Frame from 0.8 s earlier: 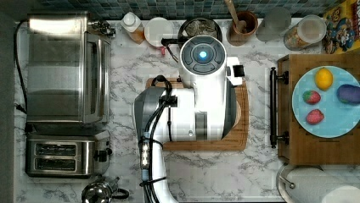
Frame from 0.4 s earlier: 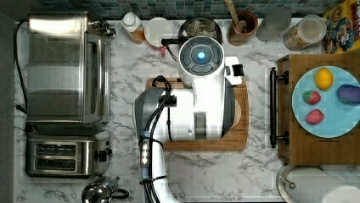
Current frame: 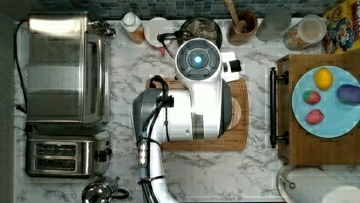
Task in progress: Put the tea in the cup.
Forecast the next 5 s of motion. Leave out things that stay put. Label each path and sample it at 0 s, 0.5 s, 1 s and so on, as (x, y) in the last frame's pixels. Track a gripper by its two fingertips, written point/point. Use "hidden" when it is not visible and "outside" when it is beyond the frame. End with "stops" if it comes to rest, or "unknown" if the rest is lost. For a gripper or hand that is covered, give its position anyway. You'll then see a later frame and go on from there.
gripper: (202, 84)/(197, 81) (189, 97)/(184, 95) (181, 107)/(176, 106) (178, 110)/(173, 109) (185, 108)/(165, 102) (184, 108)/(160, 101) stops

